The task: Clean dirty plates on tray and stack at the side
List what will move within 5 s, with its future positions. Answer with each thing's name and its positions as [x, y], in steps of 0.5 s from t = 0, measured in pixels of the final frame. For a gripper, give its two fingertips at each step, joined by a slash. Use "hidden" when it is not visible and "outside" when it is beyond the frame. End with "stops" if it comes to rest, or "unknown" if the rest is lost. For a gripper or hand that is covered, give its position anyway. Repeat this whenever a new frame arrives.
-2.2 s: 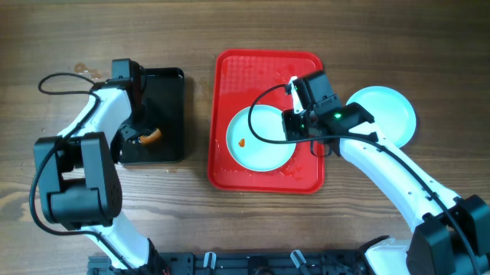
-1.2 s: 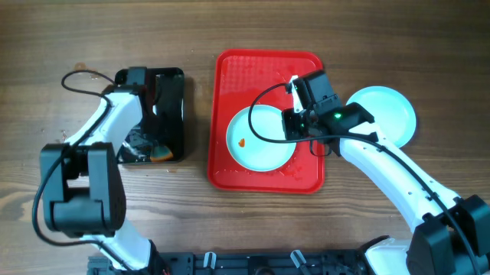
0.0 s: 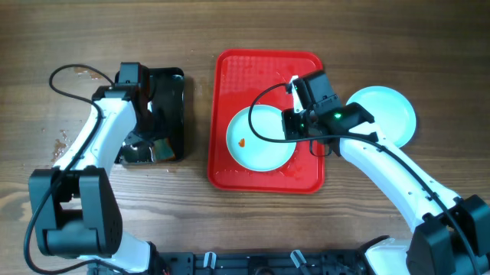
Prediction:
green and orange sponge: [162, 147] [160, 143] [180, 124] [222, 116] [246, 126] [253, 141] [241, 137] [216, 133] [177, 122] [148, 132] [150, 133]
light blue plate: [261, 137] [261, 137] [261, 137] [261, 137] [260, 136] [260, 136] [260, 135] [258, 135] [264, 130] [273, 115] [273, 103]
robot's left gripper: [147, 140]/[163, 135] [161, 146]/[161, 146] [167, 114]/[167, 114] [225, 111]/[225, 111] [254, 131]/[255, 131] [251, 135]/[251, 135] [231, 130]/[231, 130] [211, 124]/[211, 124] [159, 108]/[159, 108] [139, 126]/[152, 121] [129, 128]/[163, 118]
robot's right gripper: [285, 122]/[296, 120] [283, 120]/[296, 118] [294, 129]/[304, 127] [290, 135]/[292, 135] [292, 135]/[293, 135] [292, 135]/[293, 136] [292, 136]/[293, 136] [289, 138]/[290, 138] [298, 131]/[298, 131] [308, 109]/[308, 109] [306, 103]/[306, 103]

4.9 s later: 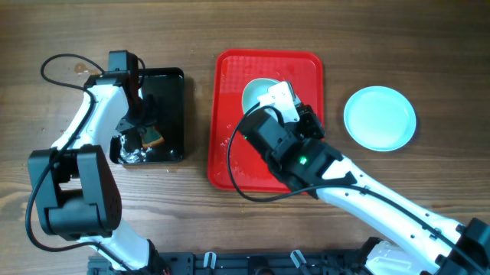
light blue plate: [269, 105] [287, 98] [286, 95] [286, 95] [286, 96] [287, 104] [305, 108] [374, 101] [375, 114] [381, 118] [381, 118]
robot's right gripper: [302, 105]/[303, 105] [310, 97]/[310, 97] [309, 94]/[309, 94] [309, 94]/[309, 94] [309, 94]/[309, 94] [302, 103]/[302, 103] [348, 99]/[348, 99] [408, 119]/[409, 119] [389, 98]/[406, 111] [360, 134]/[395, 136] [383, 133]/[427, 139]

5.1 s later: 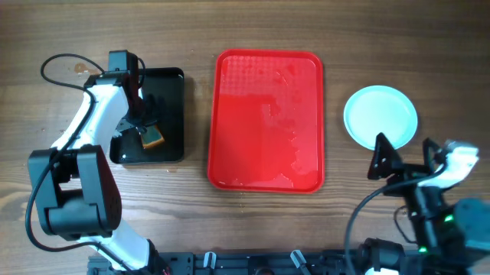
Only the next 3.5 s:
robot's left gripper: [129, 128]/[164, 118] [129, 128]/[164, 118] [129, 128]/[164, 118] [129, 128]/[164, 118] [119, 110]/[161, 100] [104, 137]/[145, 128] [117, 150]/[153, 142] [120, 150]/[156, 143]
robot's right gripper: [379, 135]/[423, 140] [354, 144]/[393, 147] [357, 137]/[395, 141] stops

